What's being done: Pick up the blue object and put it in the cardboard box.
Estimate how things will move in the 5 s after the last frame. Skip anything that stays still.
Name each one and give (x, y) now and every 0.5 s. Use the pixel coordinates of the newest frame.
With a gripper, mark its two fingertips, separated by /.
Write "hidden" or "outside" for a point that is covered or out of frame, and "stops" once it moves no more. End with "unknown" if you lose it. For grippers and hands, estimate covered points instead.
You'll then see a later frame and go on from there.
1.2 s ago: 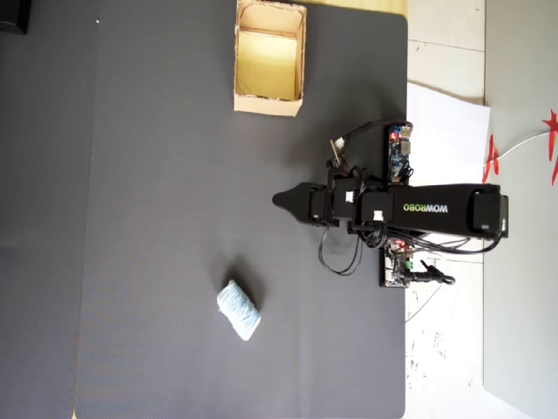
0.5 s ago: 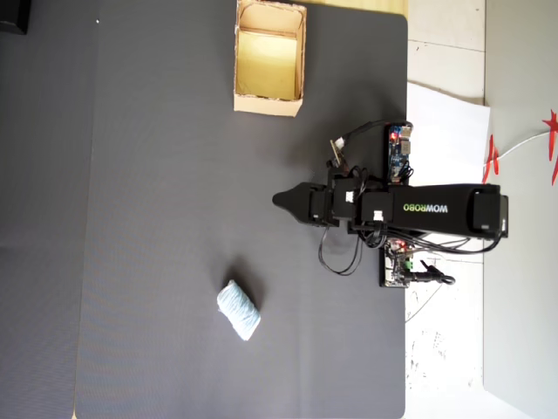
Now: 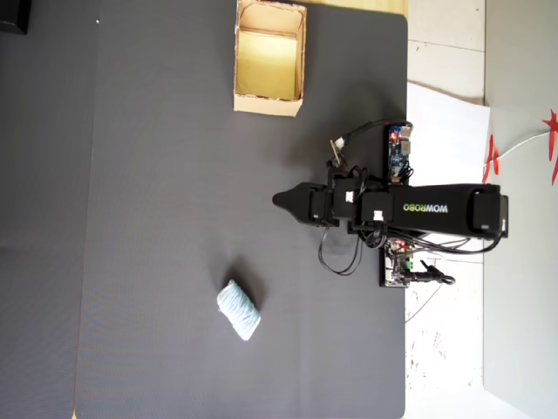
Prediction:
light blue yarn spool: (239, 310) (239, 310) (239, 310) (239, 310) (239, 310) (239, 310) (239, 310) (237, 315) (235, 318) (241, 293) (248, 229)
black robot gripper: (273, 200)/(276, 201) (273, 200)/(276, 201) (273, 200)/(276, 201) (274, 222)/(277, 223) (274, 262)/(278, 261) (262, 291)/(271, 290) (236, 305)/(256, 303) (217, 314)/(246, 310) (217, 309)/(244, 306) (224, 279)/(249, 281) (237, 209)/(257, 218)

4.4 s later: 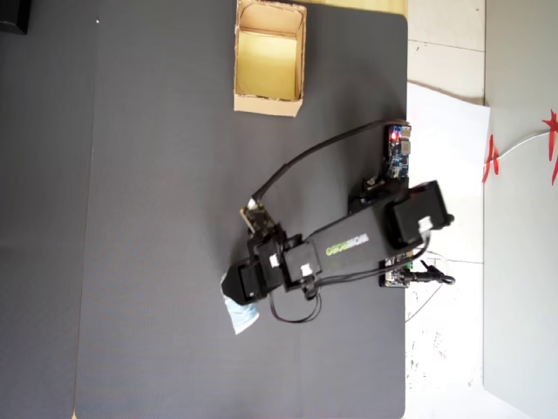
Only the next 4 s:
light blue yarn spool: (240, 302) (247, 238) (254, 174) (258, 133) (263, 93) (268, 52) (273, 50) (278, 48) (282, 46)
black robot gripper: (222, 288)/(248, 289) (235, 219)/(256, 227) (248, 149)/(264, 164) (261, 107)/(271, 127) (274, 64)/(279, 90) (287, 21)/(286, 52) (281, 87)/(282, 108) (275, 154)/(277, 163) (270, 207)/(274, 208)

